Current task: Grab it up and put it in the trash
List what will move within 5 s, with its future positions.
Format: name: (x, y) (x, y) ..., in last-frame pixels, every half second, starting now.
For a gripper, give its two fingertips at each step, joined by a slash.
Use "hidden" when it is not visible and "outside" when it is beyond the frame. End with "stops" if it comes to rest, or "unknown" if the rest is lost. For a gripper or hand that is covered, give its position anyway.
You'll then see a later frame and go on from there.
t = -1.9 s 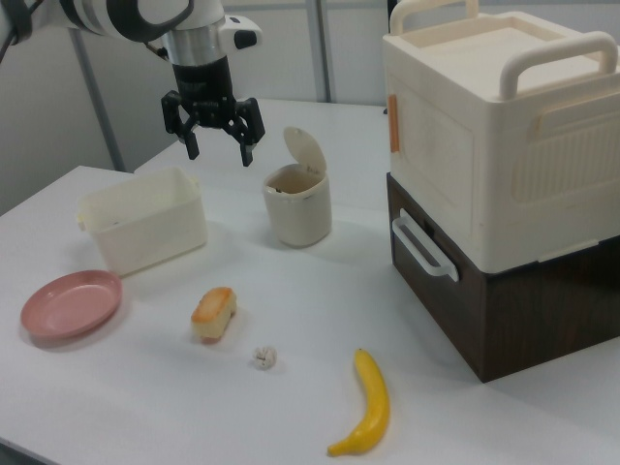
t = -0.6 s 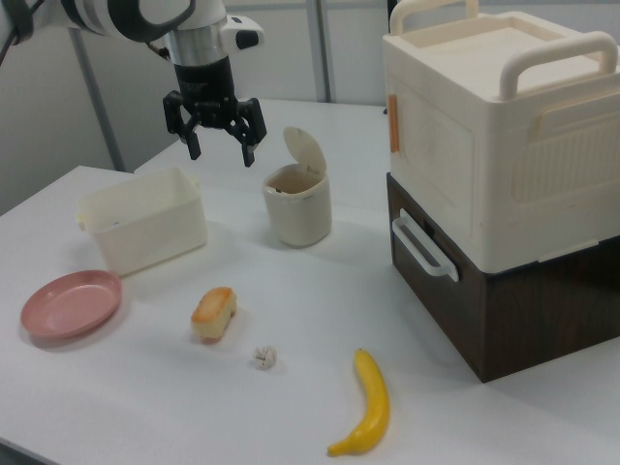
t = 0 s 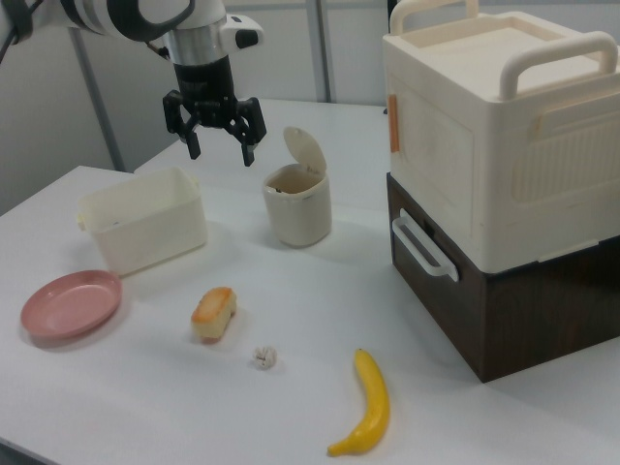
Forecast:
gripper: (249, 163)/(199, 157) (249, 163)/(199, 157) (249, 163)/(199, 157) (248, 170)/(199, 163) (248, 188)/(199, 181) (262, 223)/(215, 217) (259, 252)/(212, 246) (266, 280)/(219, 277) (275, 300)/(229, 296) (279, 319)/(233, 313) (286, 342)/(240, 335)

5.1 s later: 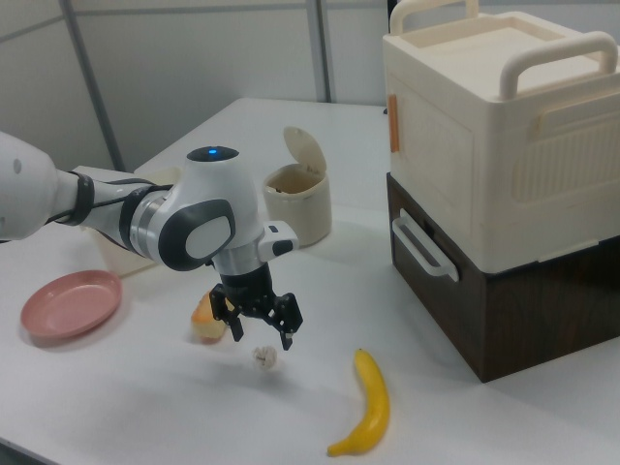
crumpled white paper ball: (264, 357) (264, 357) (264, 357) (264, 357) (264, 357) (264, 357) (266, 357) (267, 357) (258, 324) (245, 277) (232, 231)
gripper: (288, 346)/(243, 338) (289, 346)/(244, 340) (285, 342)/(240, 338) (286, 348)/(242, 344) (290, 352)/(245, 348) (289, 355)/(247, 351) (287, 359)/(254, 358) (277, 359)/(266, 359) (277, 359)/(266, 359) (273, 304)/(264, 303) (241, 235)/(232, 234)

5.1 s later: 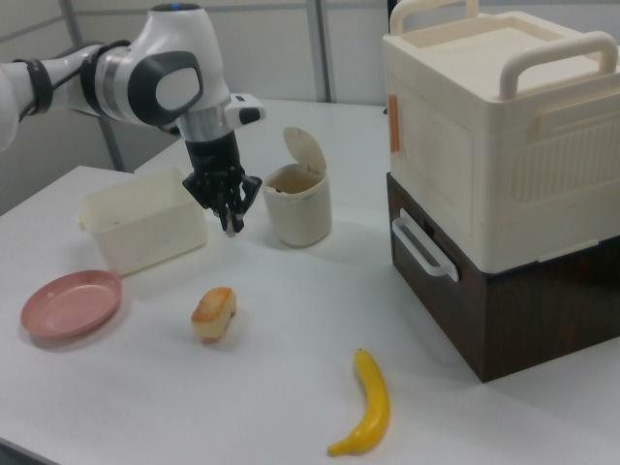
crumpled white paper ball: (231, 226) (223, 208) (215, 189) (232, 189) (251, 175) (269, 158) (280, 148) (284, 149) (287, 157) (290, 165) (291, 170)
gripper: (240, 231)/(231, 230) (227, 202)/(218, 201) (220, 193)/(210, 192) (243, 196)/(234, 196) (259, 174)/(251, 173) (280, 164)/(272, 164) (289, 148)/(281, 148) (289, 145)/(281, 146) (293, 151)/(285, 152) (298, 167)/(290, 167) (299, 171)/(291, 172)

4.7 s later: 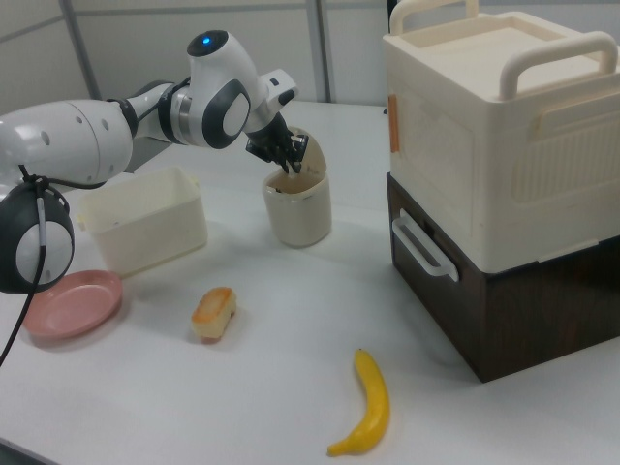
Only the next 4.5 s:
gripper: (298, 170)/(291, 170) (299, 172)/(290, 172) (315, 168)/(279, 172) (315, 168)/(279, 171) (309, 142)/(273, 145) (277, 151)/(239, 152) (238, 164)/(197, 161) (224, 180)/(182, 175) stops

